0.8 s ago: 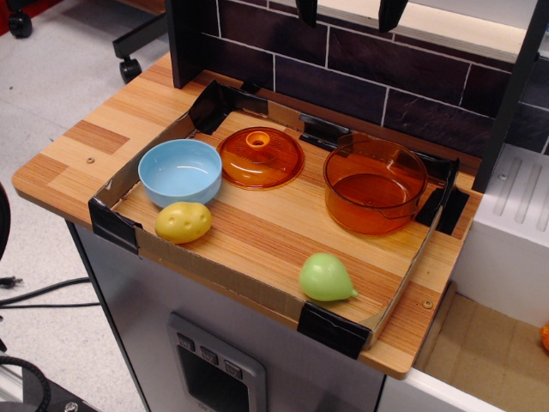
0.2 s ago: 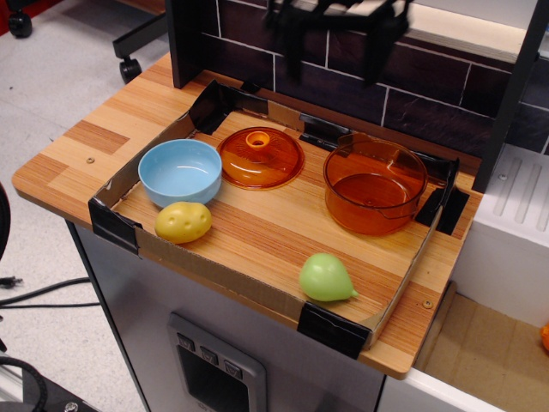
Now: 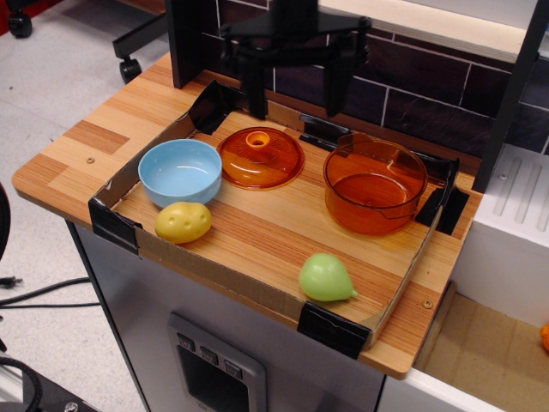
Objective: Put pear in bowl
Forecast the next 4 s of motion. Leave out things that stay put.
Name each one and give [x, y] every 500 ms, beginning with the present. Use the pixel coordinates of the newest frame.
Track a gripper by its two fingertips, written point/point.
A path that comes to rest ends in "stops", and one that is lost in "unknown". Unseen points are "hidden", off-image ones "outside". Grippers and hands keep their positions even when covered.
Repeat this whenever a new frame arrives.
green toy pear: [327, 278] [327, 278] [327, 278] [312, 278] [303, 271] [250, 180] [211, 134] [193, 160] [176, 185]
black robot gripper: [259, 117]/[332, 115] [267, 176]/[342, 173] [284, 238]/[360, 236] [277, 279]/[347, 283] [274, 284]/[330, 284] [223, 198]/[277, 192] [183, 145]/[238, 136] [159, 141]/[221, 131] [136, 138]/[204, 127]

